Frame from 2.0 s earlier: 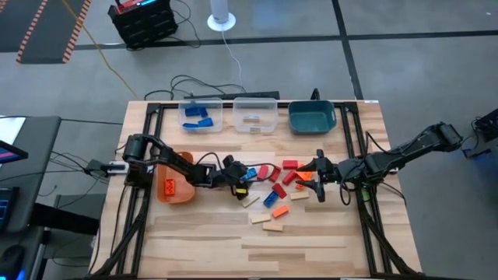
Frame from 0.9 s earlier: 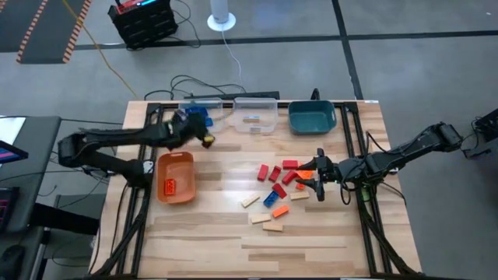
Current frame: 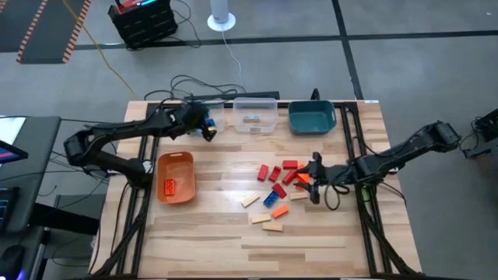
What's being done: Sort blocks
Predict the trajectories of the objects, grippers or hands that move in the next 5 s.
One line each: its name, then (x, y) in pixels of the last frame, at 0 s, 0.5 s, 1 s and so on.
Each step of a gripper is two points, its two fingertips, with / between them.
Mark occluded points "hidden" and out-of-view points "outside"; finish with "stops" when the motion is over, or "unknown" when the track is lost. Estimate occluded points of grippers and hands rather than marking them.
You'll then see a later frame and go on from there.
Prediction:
red block: (275, 173) (275, 173) (275, 173) (276, 171) (282, 147) (297, 122) (302, 122) hidden hidden hidden (303, 124)
robot's left gripper: (202, 114)/(212, 123) (217, 136)/(224, 146) (214, 142)/(221, 153) (209, 142)/(216, 152) (205, 137)/(212, 148) stops
robot's right gripper: (293, 184)/(294, 172) (277, 174)/(279, 162) (277, 170)/(279, 162) (277, 166)/(278, 163) (283, 135)/(284, 132) (302, 113)/(304, 111) (303, 121)/(307, 117) (301, 125)/(306, 119) (293, 161)/(295, 154) (286, 171)/(288, 160) (286, 169)/(288, 158)

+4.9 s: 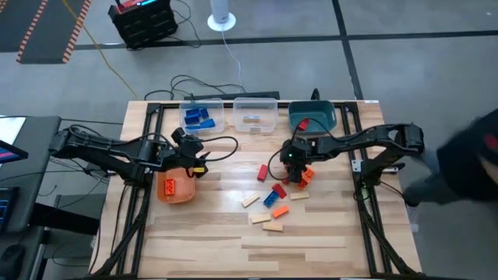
red block: (292, 165) (297, 146) (301, 127) (305, 118) (307, 121) hidden (314, 126) stops
robot's right gripper: (286, 169)/(287, 158) (286, 169)/(287, 160) (286, 137)/(289, 130) (301, 117)/(306, 112) (296, 121)/(305, 112) (274, 170)/(273, 155) (268, 181)/(262, 168) (268, 179)/(260, 167) (274, 168)/(270, 162) (296, 116)/(299, 110) (308, 123)/(314, 117)

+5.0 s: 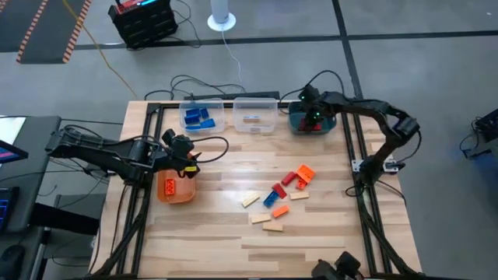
orange block: (303, 176) (303, 176) hidden hidden hidden (285, 161) (265, 159) (249, 158) (241, 159) hidden hidden
robot's left gripper: (194, 142)/(202, 152) (194, 142)/(202, 153) (199, 142)/(206, 152) (200, 142)/(207, 153) (200, 142)/(206, 153) (221, 152)/(226, 163) (249, 156)/(253, 169) (255, 156)/(257, 170) (255, 157)/(256, 161) (202, 177)/(204, 181) (178, 170)/(184, 178)
robot's right gripper: (308, 123)/(314, 117) (299, 133)/(307, 121) (300, 173)/(307, 162) (298, 179)/(304, 168) (298, 170)/(300, 167) (271, 154)/(273, 150) (257, 158)/(258, 152) (249, 160)/(249, 154) (247, 165)/(247, 156) (280, 166)/(282, 152) (292, 171)/(295, 158)

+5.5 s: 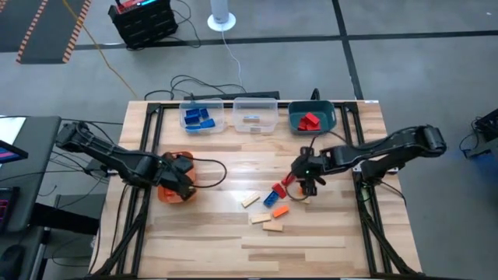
red block: (289, 179) hidden hidden hidden hidden hidden (298, 121) stops
orange block: hidden hidden (307, 168) (307, 168) (307, 168) (307, 168) (307, 168) (306, 169) (297, 163) (276, 154) (257, 158)
robot's left gripper: (187, 170)/(194, 181) (191, 168)/(198, 180) (191, 166)/(198, 179) (191, 166)/(198, 178) (198, 168)/(204, 180) (204, 172)/(210, 185) (211, 176)/(216, 189) (211, 177)/(216, 191) (211, 177)/(215, 190) (207, 170)/(213, 184) (225, 160)/(230, 174)
robot's right gripper: (296, 182)/(296, 168) (292, 186)/(288, 174) (292, 174)/(291, 167) (306, 124)/(311, 118) (300, 125)/(306, 117) (304, 161)/(308, 151) (304, 170)/(308, 160) (303, 172)/(307, 164) (298, 168)/(301, 161) (280, 153)/(282, 145) (255, 162)/(254, 153)

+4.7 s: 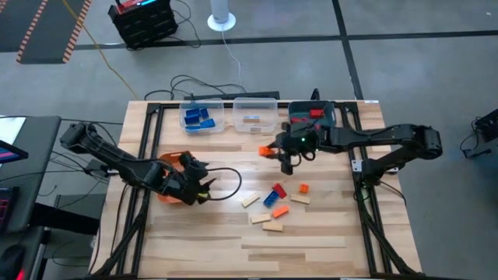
orange block: (266, 151) (252, 162) (245, 164) (243, 161) (230, 162) (199, 168) (184, 179) hidden hidden hidden hidden
robot's left gripper: (210, 164)/(216, 178) (232, 158)/(236, 172) (238, 157)/(242, 172) (252, 154)/(256, 169) (254, 153)/(256, 161) (196, 171)/(199, 177) (172, 173)/(181, 182) (197, 158)/(206, 169) stops
robot's right gripper: (266, 157)/(267, 148) (251, 170)/(249, 160) (245, 166)/(244, 155) (245, 165)/(244, 155) (246, 169)/(244, 155) (279, 168)/(278, 154) (285, 176)/(285, 163) (268, 202)/(264, 189) (251, 207)/(246, 195) (249, 206)/(245, 196) (249, 177)/(248, 171)

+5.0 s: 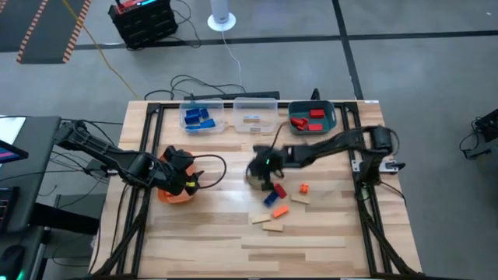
orange block: (280, 211) (280, 211) (280, 211) (280, 211) (280, 210) (280, 209) (279, 206) (276, 193) (265, 164) (248, 178) (244, 173)
robot's left gripper: (196, 158)/(204, 170) (198, 155)/(206, 168) (196, 155)/(205, 168) (197, 155)/(205, 168) (197, 153)/(205, 166) (198, 154)/(206, 167) (198, 154)/(206, 167) (198, 156)/(206, 169) (216, 159)/(223, 173) (240, 164)/(244, 178) (244, 166)/(247, 180)
robot's right gripper: (249, 177)/(248, 171) (245, 130)/(246, 124) (245, 113)/(249, 105) (248, 131)/(249, 120) (258, 190)/(256, 177) (275, 221)/(271, 207) (278, 212)/(276, 203) (275, 196)/(274, 189) (264, 168)/(263, 161) (246, 180)/(245, 173) (240, 178)/(239, 171)

